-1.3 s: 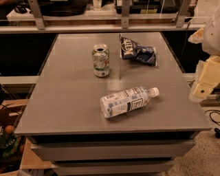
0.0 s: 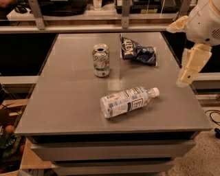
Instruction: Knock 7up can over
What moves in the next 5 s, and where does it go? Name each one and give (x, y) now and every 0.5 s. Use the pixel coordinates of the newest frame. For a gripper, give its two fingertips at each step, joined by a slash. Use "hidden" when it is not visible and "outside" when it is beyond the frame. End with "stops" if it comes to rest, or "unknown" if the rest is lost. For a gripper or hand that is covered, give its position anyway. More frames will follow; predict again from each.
robot gripper: (181, 85)/(167, 30) (171, 81)/(156, 29) (169, 80)/(155, 28) (155, 77)/(143, 28) (141, 74)/(130, 27) (128, 72)/(118, 28) (118, 75)/(109, 33) (110, 77)/(102, 36) (108, 78)/(100, 38) (106, 78)/(100, 40) (102, 77)/(98, 45)

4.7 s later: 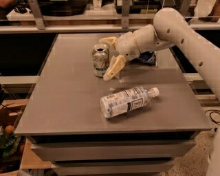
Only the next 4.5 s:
white and green 7up can: (101, 61) (100, 61) (100, 61) (101, 58) (102, 54) (98, 57) (95, 60) (94, 65) (92, 67) (90, 67)
robot gripper: (106, 78)/(100, 41) (100, 74)/(99, 47) (98, 69)/(101, 48) (100, 66)/(100, 46) (104, 64)/(99, 43) (101, 67)/(93, 49) (99, 70)/(89, 53) (98, 73)/(86, 57) (96, 76)/(84, 60) (94, 77)/(82, 60)

